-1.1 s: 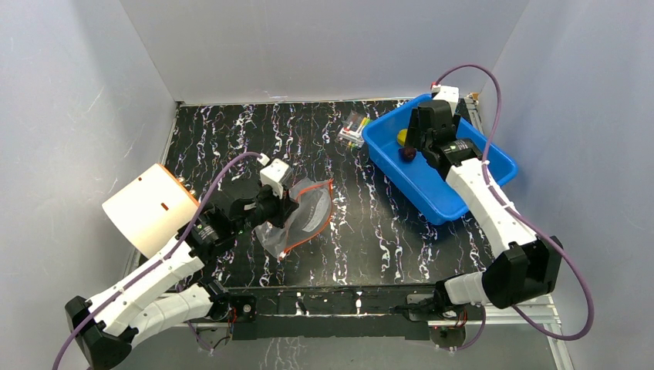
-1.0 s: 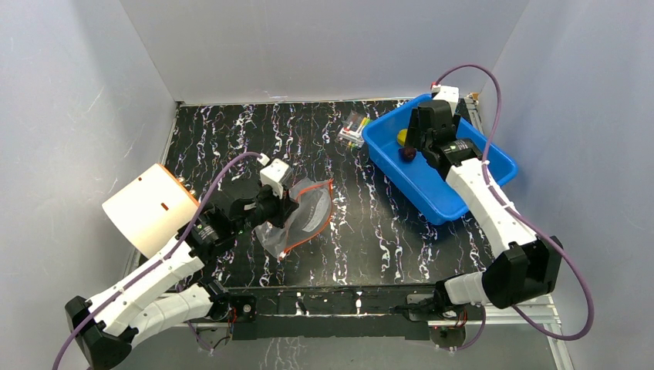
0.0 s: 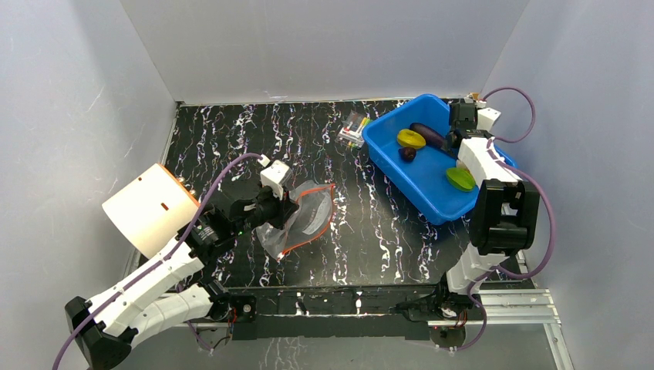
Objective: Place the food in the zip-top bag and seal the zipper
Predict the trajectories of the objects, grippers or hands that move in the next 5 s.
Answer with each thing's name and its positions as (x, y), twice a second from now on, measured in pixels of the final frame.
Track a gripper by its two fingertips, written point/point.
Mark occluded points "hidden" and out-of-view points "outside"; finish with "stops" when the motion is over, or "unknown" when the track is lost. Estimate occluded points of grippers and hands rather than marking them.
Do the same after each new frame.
green star fruit: (461, 179) (460, 179) (460, 179) (457, 179) (454, 182) (451, 185) (447, 185) (443, 185) (442, 188) (441, 191) (435, 190)
robot's right gripper: (456, 151)/(470, 159) (455, 158)/(472, 169) (453, 164)/(472, 177) (452, 168)/(467, 178) (450, 167)/(461, 174) (444, 170)/(463, 181) (443, 177)/(463, 188) (443, 176)/(454, 183) (446, 177)/(447, 178) (445, 159)/(456, 166) (437, 161)/(455, 179)

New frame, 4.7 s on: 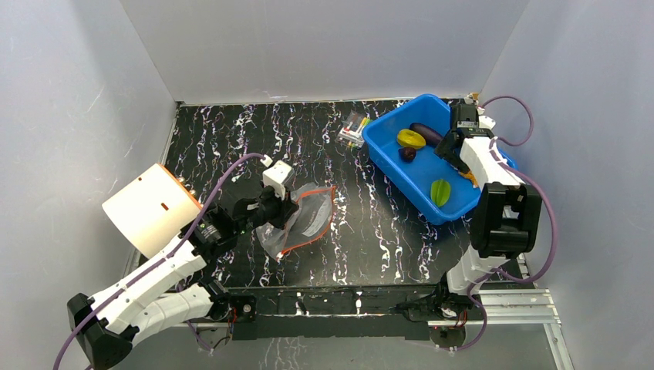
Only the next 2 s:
green star fruit: (440, 192) (431, 190) (423, 187) (421, 186) (418, 184)
robot's right gripper: (443, 158)/(457, 167) (436, 163)/(454, 182) (429, 184)/(440, 196) (433, 174)/(436, 176) (435, 153)/(451, 163)

